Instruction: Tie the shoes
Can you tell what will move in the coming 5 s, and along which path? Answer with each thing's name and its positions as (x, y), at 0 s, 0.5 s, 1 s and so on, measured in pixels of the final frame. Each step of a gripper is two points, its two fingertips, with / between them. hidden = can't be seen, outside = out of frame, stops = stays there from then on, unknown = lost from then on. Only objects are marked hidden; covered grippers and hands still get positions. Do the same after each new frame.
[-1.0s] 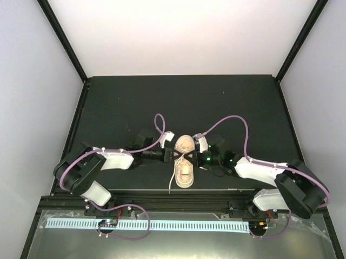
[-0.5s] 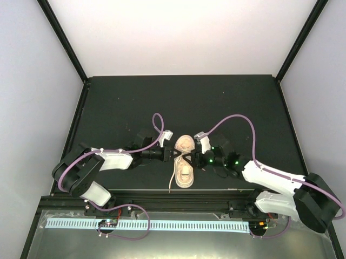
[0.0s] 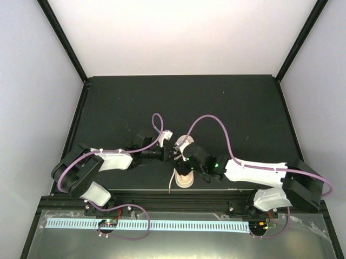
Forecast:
robot's left gripper: (180, 153)/(180, 153) (179, 153)/(179, 153) (175, 152)/(175, 152) (168, 152)/(168, 152) (163, 151)/(170, 154) (177, 146)/(183, 154) (184, 149)/(189, 156) (184, 148)/(188, 153) (182, 144)/(188, 150) (170, 152)/(179, 155) (173, 151)/(180, 152)
robot's right gripper: (171, 163)/(182, 155) (181, 157)/(181, 157) (191, 149)/(191, 149) (194, 150)/(194, 150) (192, 148)/(197, 147) (192, 155)/(200, 152) (191, 158)/(194, 157) (195, 154)/(195, 154) (203, 160)/(203, 160) (198, 154)/(209, 154) (191, 150)/(198, 150)

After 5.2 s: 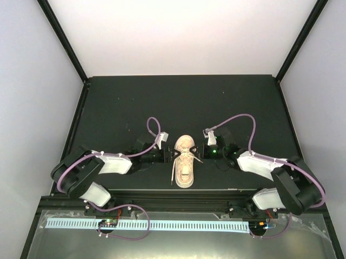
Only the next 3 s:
robot's left gripper: (174, 153)/(180, 154) (176, 154)/(179, 154) (176, 150)/(177, 150) (172, 151)/(172, 151) (171, 153)/(171, 153) (163, 142)/(175, 145) (130, 119)/(144, 118)
robot's right gripper: (190, 150)/(195, 150) (191, 150)/(192, 150) (196, 145)/(196, 145) (202, 148)/(202, 148) (202, 151)/(202, 151) (197, 144)/(211, 144) (226, 115)/(243, 120)

